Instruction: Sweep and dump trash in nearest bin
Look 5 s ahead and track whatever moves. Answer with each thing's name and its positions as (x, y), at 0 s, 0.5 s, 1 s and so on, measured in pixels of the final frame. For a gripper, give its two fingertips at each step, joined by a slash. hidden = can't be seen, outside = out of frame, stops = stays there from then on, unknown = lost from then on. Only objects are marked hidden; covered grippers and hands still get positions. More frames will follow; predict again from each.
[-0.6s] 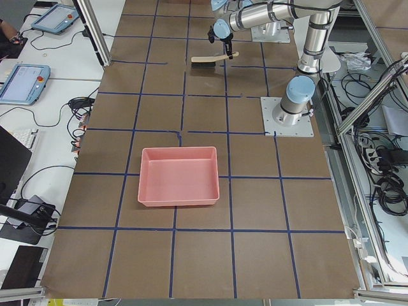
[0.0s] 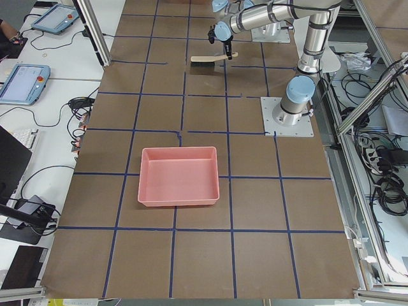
beige dustpan: hidden hidden hidden hidden hidden hidden (154, 1) (153, 6) (153, 15) (154, 24) (155, 35)
robot's left gripper: (231, 60)/(231, 57) (230, 60)/(230, 57) (230, 59)/(230, 56) (231, 60)/(231, 57) (231, 61)/(231, 58) (231, 62)/(231, 55) (228, 59)/(227, 50) (217, 44)/(217, 34) (206, 39)/(209, 28) (199, 42)/(203, 30) (195, 44)/(199, 32)
robot's right gripper: outside outside outside outside outside outside outside outside outside (181, 14)/(180, 11) (185, 28)/(184, 24)

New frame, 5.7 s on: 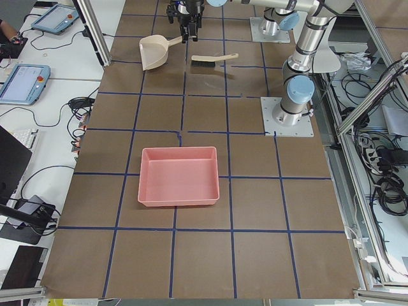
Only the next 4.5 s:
beige dustpan: (156, 51) (157, 55) (158, 58) stops
robot's right gripper: (185, 44)/(184, 41) (185, 48)/(184, 45) (186, 52)/(186, 48) (186, 53)/(186, 50) (186, 53)/(184, 46) (181, 43)/(179, 35) (187, 17)/(186, 8) outside outside outside

